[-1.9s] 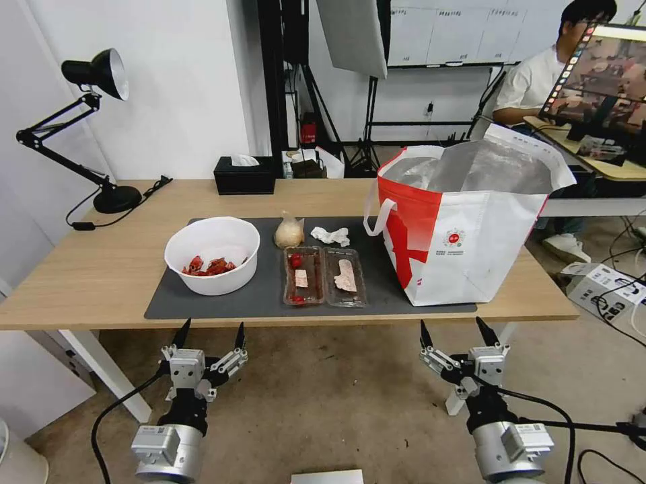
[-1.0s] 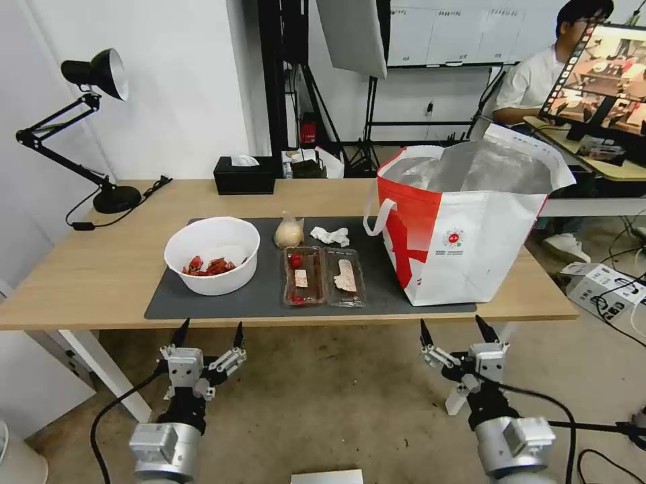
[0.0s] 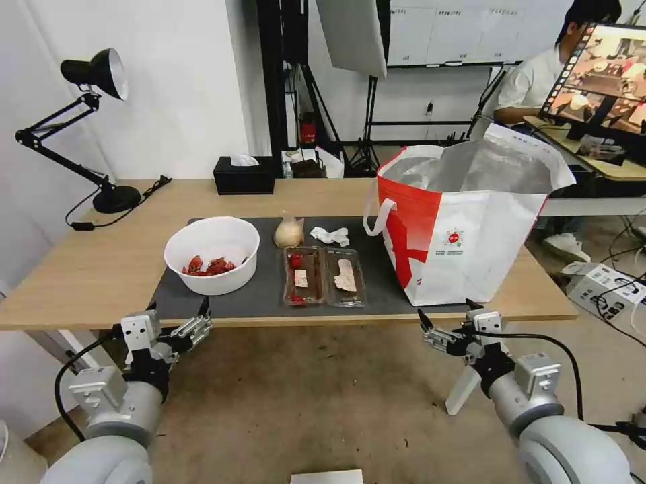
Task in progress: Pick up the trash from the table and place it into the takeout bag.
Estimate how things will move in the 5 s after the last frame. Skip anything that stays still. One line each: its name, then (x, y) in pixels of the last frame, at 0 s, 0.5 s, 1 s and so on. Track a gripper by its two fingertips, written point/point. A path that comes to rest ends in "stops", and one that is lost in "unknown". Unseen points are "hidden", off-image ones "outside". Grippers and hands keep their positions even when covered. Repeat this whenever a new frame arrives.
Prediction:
robot's left gripper: (154, 306)/(208, 299) (159, 311)/(213, 303) (162, 317)/(214, 309) (159, 307)/(213, 301) (154, 316)/(210, 312) (149, 322)/(204, 316) (140, 328)/(197, 322) stops
robot's right gripper: (469, 303)/(420, 312) (466, 306)/(417, 314) (451, 306)/(403, 312) (428, 305)/(386, 302) (386, 305)/(366, 277) (368, 309)/(355, 274) (347, 314)/(336, 277) (342, 310)/(330, 274) (339, 310)/(327, 274) (336, 308)/(324, 272) (335, 305)/(323, 269)

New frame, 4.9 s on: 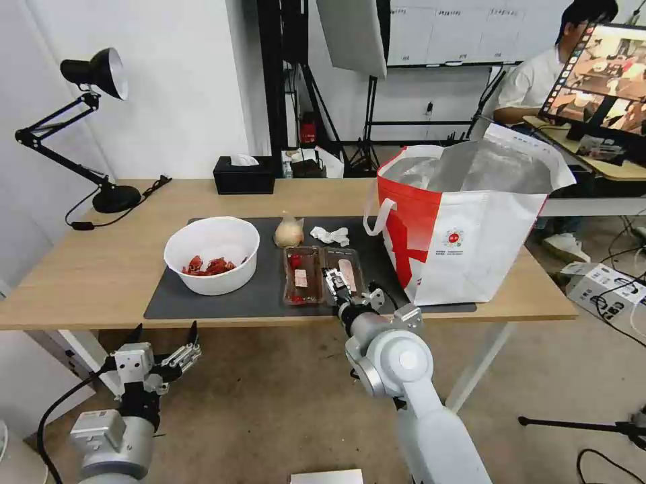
clear plastic clamshell food box: (324, 276) (322, 268) (305, 271) stops
robot's left gripper: (139, 328)/(196, 323) (136, 328)/(194, 322) (134, 327)/(192, 322) (129, 326)/(188, 321) (128, 323)/(187, 317) (128, 318)/(188, 313) (128, 317)/(188, 312) (138, 314)/(196, 309) (220, 288)/(251, 272) (260, 288)/(280, 266) (276, 279)/(297, 258)
robot's right gripper: (335, 306)/(323, 270) (337, 294)/(323, 259) (342, 274)/(326, 240) (325, 265)/(306, 233) (319, 201)/(288, 205) (290, 221)/(281, 226) (294, 248)/(294, 248) (295, 250)/(295, 250) (295, 242)/(295, 242) stops

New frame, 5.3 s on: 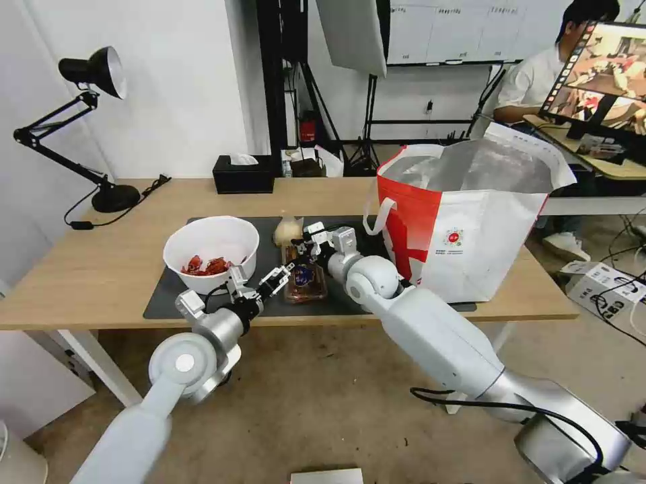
clear plastic clamshell food box: (304, 272) (304, 272) (304, 272) (304, 272) (304, 272) (304, 272) (303, 272) (295, 269) (288, 264) (285, 251) (274, 218)
robot's left gripper: (278, 281)/(299, 260) (273, 283)/(296, 262) (275, 287)/(298, 267) (279, 289)/(302, 268) (288, 285)/(302, 272) (290, 283)/(294, 279) (292, 279)/(292, 279) (283, 277)/(283, 277) (278, 274)/(278, 274) (275, 264)/(275, 264) (259, 228)/(260, 228)
robot's right gripper: (293, 242)/(293, 242) (292, 246)/(292, 246) (293, 247)/(293, 248) (292, 247)/(292, 247) (294, 247)/(294, 247) (291, 247)/(291, 247) (291, 246)/(291, 246) (288, 222)/(288, 222) (324, 226)/(305, 231) (379, 247)/(340, 259) (404, 274)/(362, 290)

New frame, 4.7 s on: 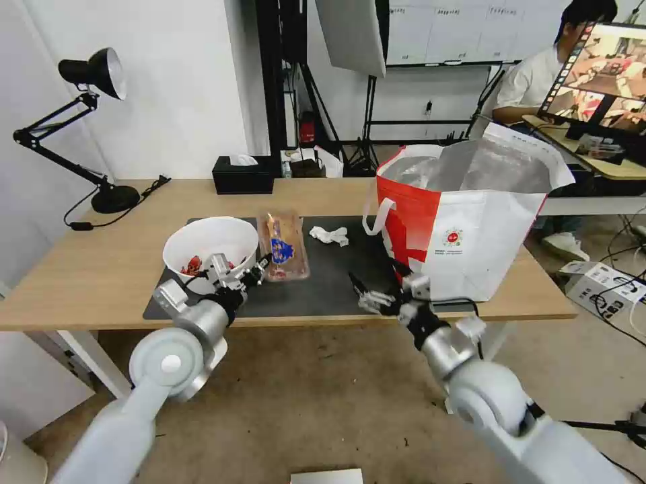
clear plastic clamshell food box: (283, 245) (268, 200) (290, 146) (324, 98) (393, 85) (438, 119) (442, 149) (445, 172) hidden hidden hidden
robot's left gripper: (270, 254)/(270, 254) (256, 213)/(256, 213) (264, 175)/(264, 175) (315, 105)/(315, 105) (377, 107)/(377, 107) (422, 134)/(422, 134) (431, 151)/(431, 151) (429, 156)/(446, 163) (398, 143)/(443, 159) (291, 180)/(336, 193) (236, 223)/(282, 236)
robot's right gripper: (392, 262)/(352, 276) (407, 286)/(365, 301) (407, 309)/(363, 325) (421, 324)/(375, 339) (429, 335)/(383, 349) (428, 338)/(382, 351) (428, 339)/(382, 352) (426, 339)/(381, 353) (427, 337)/(381, 351) (422, 329)/(376, 344) (421, 326)/(374, 340)

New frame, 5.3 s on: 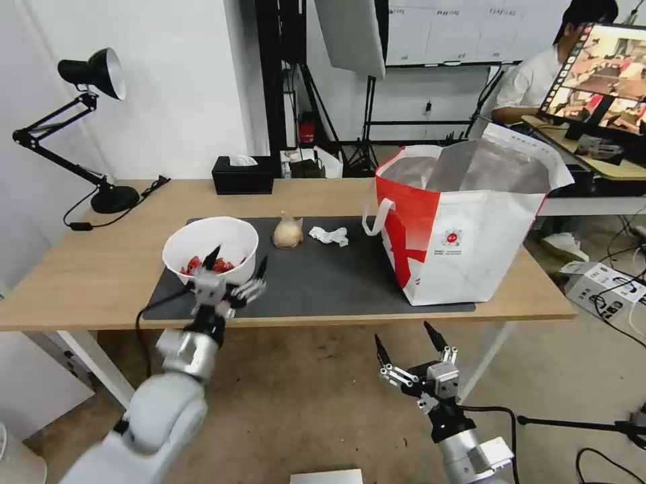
robot's left gripper: (215, 253)/(263, 263) (186, 303)/(236, 306) (186, 316)/(235, 319) (185, 315)/(234, 318) (181, 312)/(230, 315) (183, 314)/(232, 316) (185, 313)/(235, 316) (189, 313)/(238, 316) (195, 315)/(244, 319) (198, 315)/(246, 320) (199, 312)/(248, 318)
robot's right gripper: (425, 325)/(377, 338) (422, 329)/(375, 341) (412, 318)/(366, 333) (366, 254)/(325, 273) (340, 231)/(301, 241) (348, 223)/(309, 227) (348, 225)/(311, 228) (345, 232)/(310, 235) (347, 232)/(313, 234) (348, 231)/(314, 233) (349, 233)/(318, 234)

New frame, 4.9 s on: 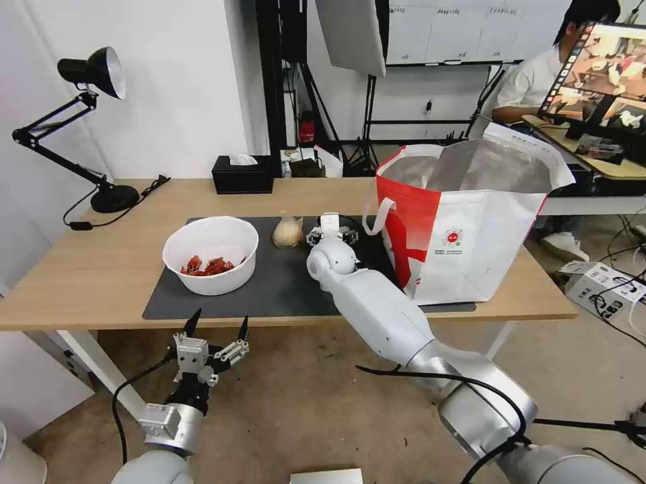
crumpled white tissue: (330, 236) hidden hidden (335, 211) (338, 204) (343, 158) (393, 125) (430, 124) (437, 137) hidden hidden
robot's right gripper: (350, 232)/(317, 233) (342, 234)/(324, 235) (335, 232)/(335, 232) (338, 208)/(338, 208) (340, 202)/(340, 202) (347, 156)/(347, 156) (400, 121)/(400, 121) (437, 134)/(437, 134) (461, 138)/(435, 135) (470, 144)/(417, 138) (474, 146)/(420, 140)

